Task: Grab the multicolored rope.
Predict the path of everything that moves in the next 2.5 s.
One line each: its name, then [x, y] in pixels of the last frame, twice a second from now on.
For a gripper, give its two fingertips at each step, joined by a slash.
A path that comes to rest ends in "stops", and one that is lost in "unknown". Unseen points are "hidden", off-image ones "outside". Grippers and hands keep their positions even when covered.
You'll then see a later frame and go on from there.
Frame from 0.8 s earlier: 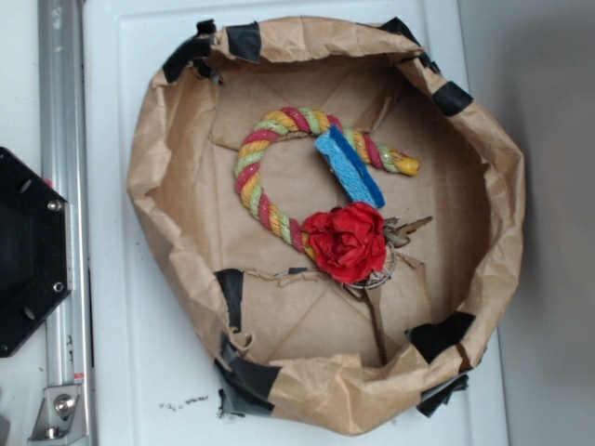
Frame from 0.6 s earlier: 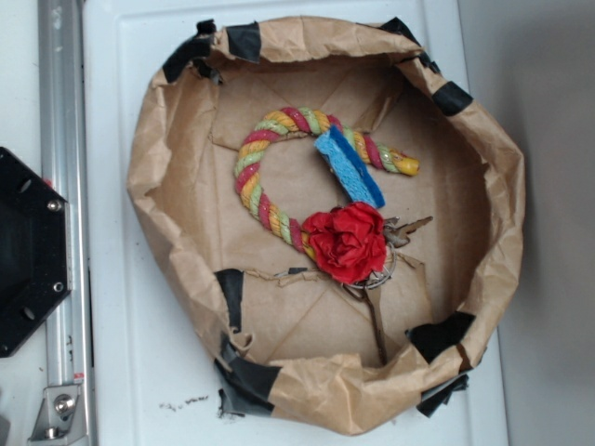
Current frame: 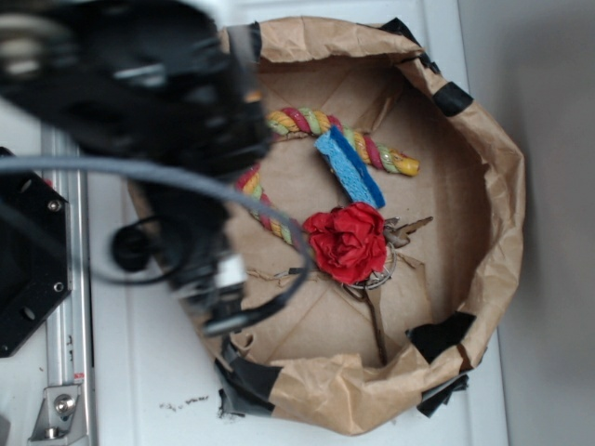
blue sponge: [350, 167] [350, 167] [353, 166] [357, 164] [367, 156] [369, 161]
red crumpled paper: [346, 242] [346, 240] [349, 235] [354, 229] [372, 221] [370, 233]
black robot gripper: [221, 325]/[209, 251] [306, 243]/[283, 175] [304, 233]/[278, 165] [306, 220]/[277, 154] [325, 195]/[291, 133] [316, 194]/[293, 135]

